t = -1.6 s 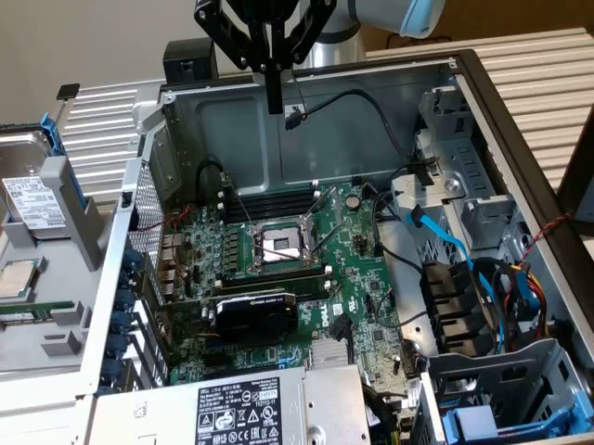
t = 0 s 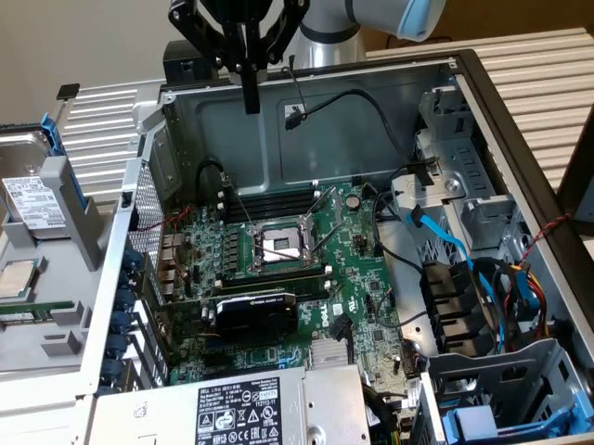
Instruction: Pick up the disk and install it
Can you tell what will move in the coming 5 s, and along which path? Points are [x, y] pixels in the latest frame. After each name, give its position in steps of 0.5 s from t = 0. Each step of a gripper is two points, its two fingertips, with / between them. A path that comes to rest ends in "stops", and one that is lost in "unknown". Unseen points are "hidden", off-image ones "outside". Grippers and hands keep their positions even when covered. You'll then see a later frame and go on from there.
black robot gripper: [252, 113]/[253, 110] [240, 108]/[240, 106] [226, 104]/[227, 101] [211, 102]/[212, 99] [195, 99]/[197, 96] [177, 98]/[179, 95] [156, 98]/[159, 95] [135, 99]/[138, 96] [115, 101]/[118, 98] [94, 103]/[98, 100] [83, 98]/[86, 95]

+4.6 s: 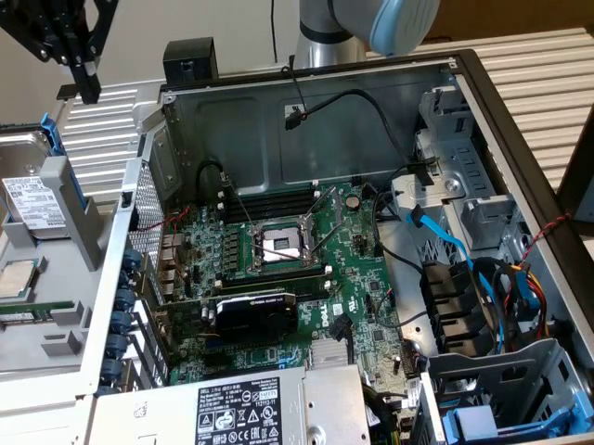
black robot gripper: [90, 103]/[94, 100] [82, 96]/[86, 93] [76, 88]/[80, 86] [67, 83]/[71, 80] [51, 81]/[54, 78] [39, 78]/[43, 75] [27, 76]/[31, 73] [16, 73]/[19, 70] outside outside outside

